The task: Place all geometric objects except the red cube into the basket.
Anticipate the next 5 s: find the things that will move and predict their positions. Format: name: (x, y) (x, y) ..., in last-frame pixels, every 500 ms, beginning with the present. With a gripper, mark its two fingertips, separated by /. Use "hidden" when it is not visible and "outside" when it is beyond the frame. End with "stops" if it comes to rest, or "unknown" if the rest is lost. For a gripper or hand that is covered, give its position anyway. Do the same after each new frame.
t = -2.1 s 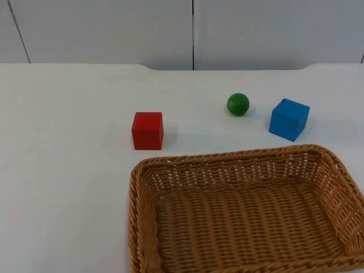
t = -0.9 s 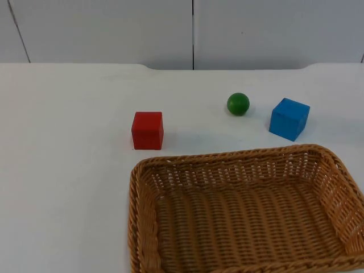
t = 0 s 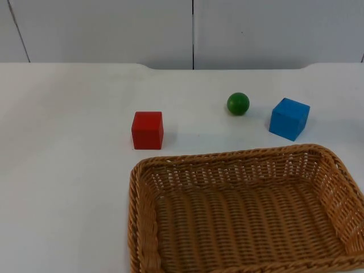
green ball: (238, 104) (238, 104) (238, 104) (238, 104) hidden hidden (243, 66) (228, 32) (202, 107) hidden hidden
left gripper: outside outside (248, 83)/(221, 66) (257, 93)/(227, 79) (256, 111)/(230, 96) (256, 97)/(231, 84) (257, 75)/(233, 65) (245, 37)/(217, 26) (222, 114)/(190, 102) (242, 217)/(213, 202) (251, 229)/(216, 202)

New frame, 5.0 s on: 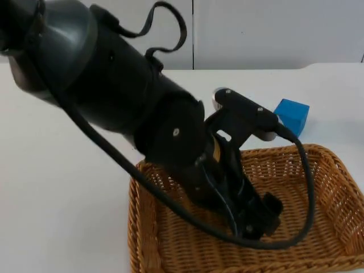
blue cube: (290, 120) (290, 120) (290, 120) (290, 120) (290, 120) (307, 80) (334, 13) (330, 61) (287, 191) (286, 209) (290, 224)
right gripper: outside outside outside (288, 102)/(297, 84) (286, 124)/(297, 102) (300, 95)/(312, 76) (328, 21)/(338, 13) (322, 84)/(337, 52) (280, 210)/(292, 175) (279, 229)/(288, 192) outside

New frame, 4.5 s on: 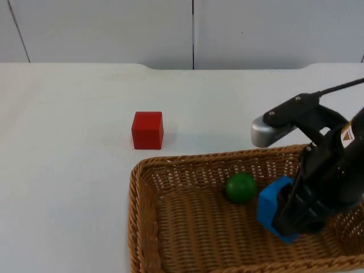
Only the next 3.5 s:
blue cube: (286, 209) (290, 224) (293, 233) stops

